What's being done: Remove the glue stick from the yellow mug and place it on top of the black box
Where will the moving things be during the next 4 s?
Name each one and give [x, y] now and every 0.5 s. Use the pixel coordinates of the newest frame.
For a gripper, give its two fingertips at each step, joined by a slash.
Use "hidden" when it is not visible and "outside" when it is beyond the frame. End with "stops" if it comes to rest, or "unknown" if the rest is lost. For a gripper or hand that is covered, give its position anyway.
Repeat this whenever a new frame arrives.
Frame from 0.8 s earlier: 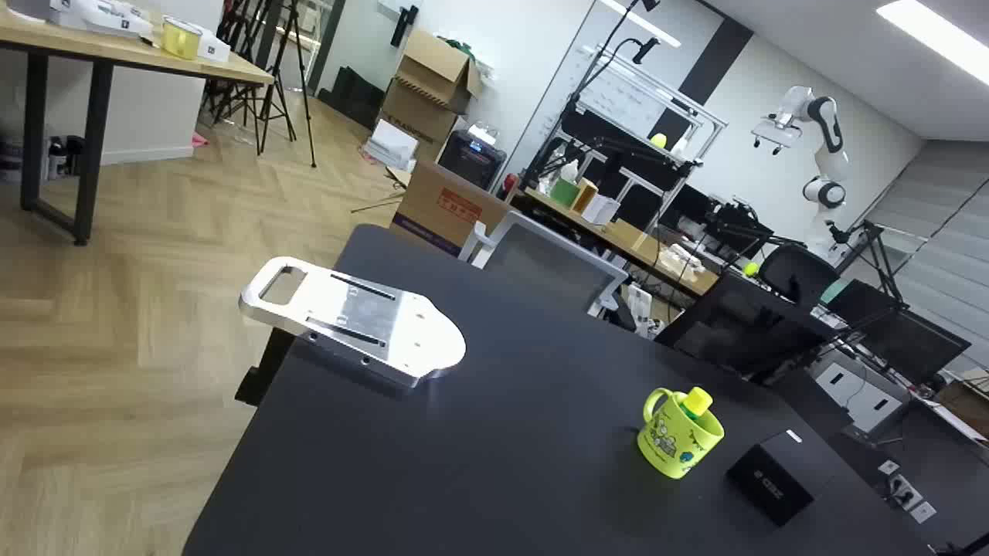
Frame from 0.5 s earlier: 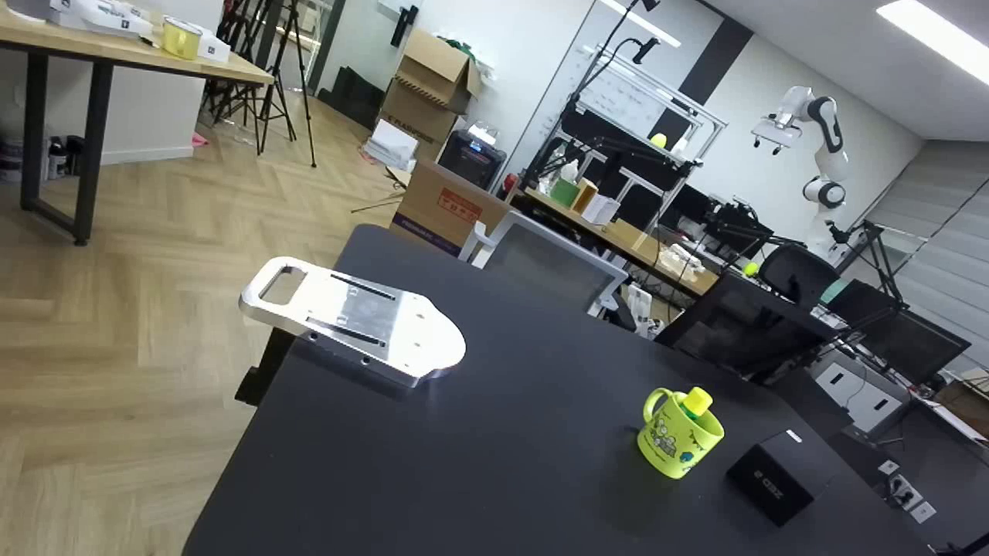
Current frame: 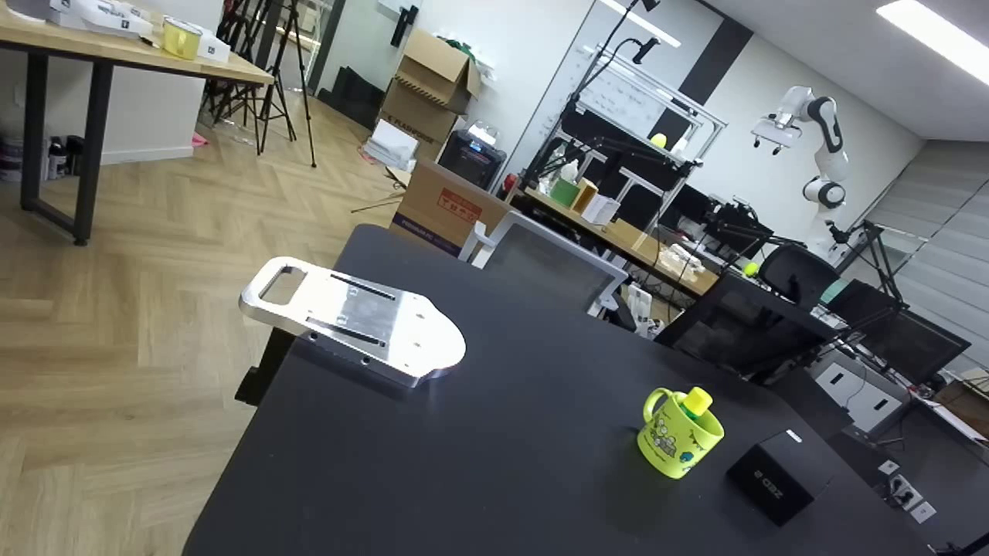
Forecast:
green and yellow glue stick: [680, 425] [680, 425] [680, 425] [680, 425] [680, 425] [680, 426] [686, 423] [743, 396] [814, 394]
black robot gripper: outside outside outside [709, 367]/[752, 384] [703, 378]/[739, 392] [696, 390]/[726, 401] [703, 394]/[727, 402] [763, 367]/[787, 376] [835, 366]/[859, 376]

